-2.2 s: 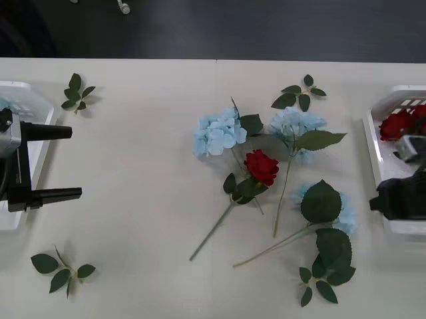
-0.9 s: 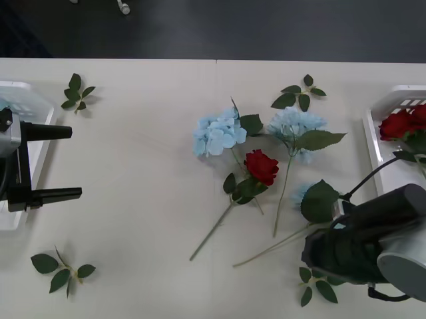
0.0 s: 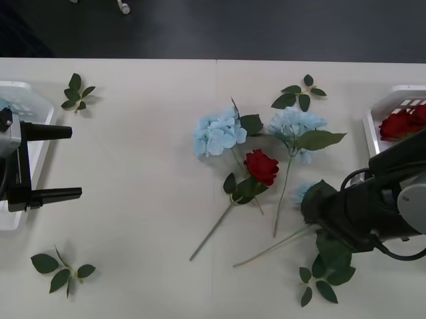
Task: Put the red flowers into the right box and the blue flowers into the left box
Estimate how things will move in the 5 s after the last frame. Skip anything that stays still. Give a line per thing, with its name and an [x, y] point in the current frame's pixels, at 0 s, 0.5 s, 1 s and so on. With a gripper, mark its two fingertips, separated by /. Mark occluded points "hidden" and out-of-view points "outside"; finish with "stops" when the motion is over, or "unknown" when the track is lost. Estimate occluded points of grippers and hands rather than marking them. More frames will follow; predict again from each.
blue hydrangea with dark leaves: [315, 221] [315, 221] [315, 221] [315, 221] [315, 221] [311, 219] [311, 219] [311, 215] [332, 181] [319, 135] [281, 130]
robot's right gripper: [309, 222]/[326, 236] [309, 232]/[324, 246] [299, 241]/[313, 254] [285, 241]/[298, 256] [277, 242]/[290, 256] [271, 241]/[282, 256] [278, 246]/[280, 249] [285, 255]/[286, 255] [311, 240]/[312, 240] [309, 185]/[309, 185] [280, 161]/[280, 161]

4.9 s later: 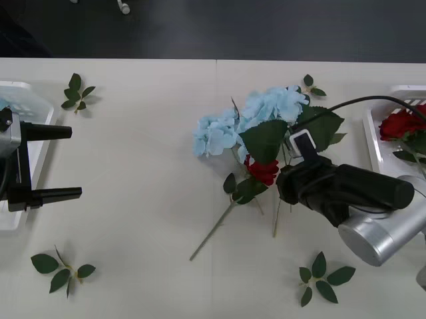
blue hydrangea with dark leaves: [286, 132] [258, 125] [231, 118] [203, 112] [162, 107] [122, 102] [100, 101] [100, 101] [105, 78] [102, 73] [53, 70]
robot's left gripper: [79, 188]/[70, 136] [78, 188]/[70, 136] [78, 188]/[70, 136] [78, 188]/[70, 136] [81, 184]/[75, 137] [104, 190]/[105, 150] [126, 189]/[125, 151] [148, 180]/[146, 151] [146, 166]/[146, 166] [146, 166]/[146, 166] [105, 148]/[105, 148]
robot's right gripper: [284, 171]/[284, 171] [270, 97]/[270, 97] [253, 118]/[253, 118] [197, 157]/[197, 156] [138, 137]/[138, 137] [119, 142]/[119, 142] [120, 146]/[120, 146] [120, 146]/[120, 146] [117, 151]/[123, 141] [104, 170]/[135, 125] [112, 170]/[142, 122]

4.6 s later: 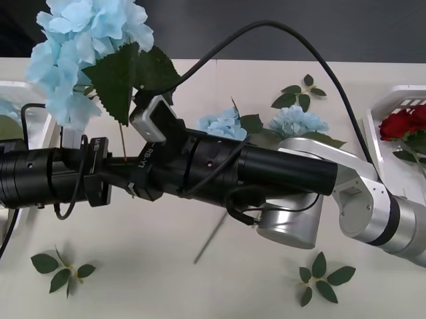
blue hydrangea with dark leaves: [101, 73] [41, 69] [5, 66] hidden hidden hidden hidden hidden hidden hidden hidden
robot's left gripper: [145, 165]/[145, 165] [88, 146]/[88, 146] outside outside outside outside outside [6, 141]/outside [25, 164]/[14, 141] [36, 178]/[35, 139] [56, 181]/[54, 137]
robot's right gripper: [104, 170]/[135, 125] [128, 165]/[158, 119] [224, 159]/[257, 132] [254, 168]/[293, 160] [268, 155]/[307, 162] [277, 165]/[314, 174] [269, 167]/[304, 176] [269, 174]/[304, 181] [266, 176]/[301, 183] [279, 180]/[298, 185] [288, 182]/[288, 182]

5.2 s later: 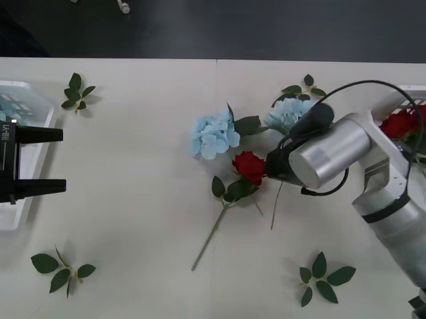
blue hydrangea with olive leaf: [293, 138] [322, 88] [298, 48] [208, 71] [118, 95] [72, 101] [58, 103] [57, 106] [60, 86] [44, 88] [8, 80]
robot's left gripper: [65, 182]/[62, 138] [66, 182]/[64, 138] [66, 183]/[64, 138] [66, 183]/[64, 138] [82, 195]/[84, 150] [98, 204]/[104, 156] [119, 211]/[127, 165] [132, 193]/[133, 191] [132, 193]/[132, 193] [116, 192]/[116, 191] [43, 178]/[43, 177]
robot's right gripper: [282, 173]/[282, 173] [313, 140]/[314, 140] [294, 119]/[294, 119] [244, 172]/[244, 172] [163, 164]/[163, 164] [110, 160]/[110, 160] [97, 167]/[98, 167] [97, 167]/[98, 167] [90, 182]/[105, 153] [83, 198]/[111, 140] [99, 173]/[129, 117]

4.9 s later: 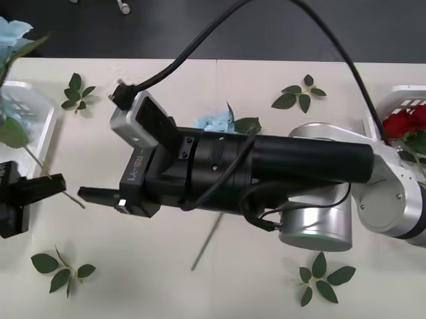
blue hydrangea with olive leaf: [8, 80] hidden hidden hidden [13, 136] [38, 148] [55, 156] stops
red rose: [237, 191] [237, 191] [237, 191] [237, 191] [237, 191] [237, 191] [237, 191] [237, 191] [237, 192] [238, 194] [247, 186]
robot's left gripper: [62, 182]/[62, 182] outside outside outside outside outside [5, 146]/outside [34, 179]/[13, 162] [49, 208]/[38, 167] [52, 207]/[47, 160] [61, 202]/[57, 155]
robot's right gripper: [87, 186]/[117, 128] [177, 158]/[206, 114] [231, 198]/[263, 166] [210, 219]/[252, 203] [198, 205]/[241, 212] [207, 208]/[244, 223] [215, 207]/[249, 223] [208, 211]/[240, 226] [220, 218]/[232, 223] [225, 223]/[226, 223] [237, 216]/[238, 216]

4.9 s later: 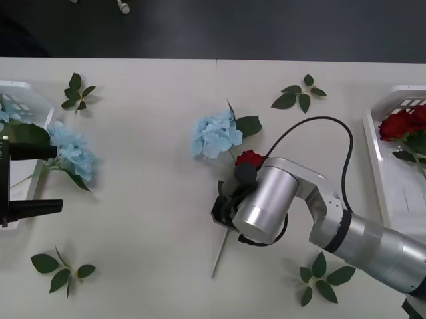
red rose: [241, 192] [270, 160] [311, 131] [373, 114] [423, 123] hidden hidden hidden hidden hidden hidden
robot's right gripper: [231, 221]/[232, 221] [257, 199]/[257, 199] [290, 169]/[290, 169] [359, 151]/[359, 151] outside outside outside outside outside [414, 145]/outside [337, 185]/[366, 168]

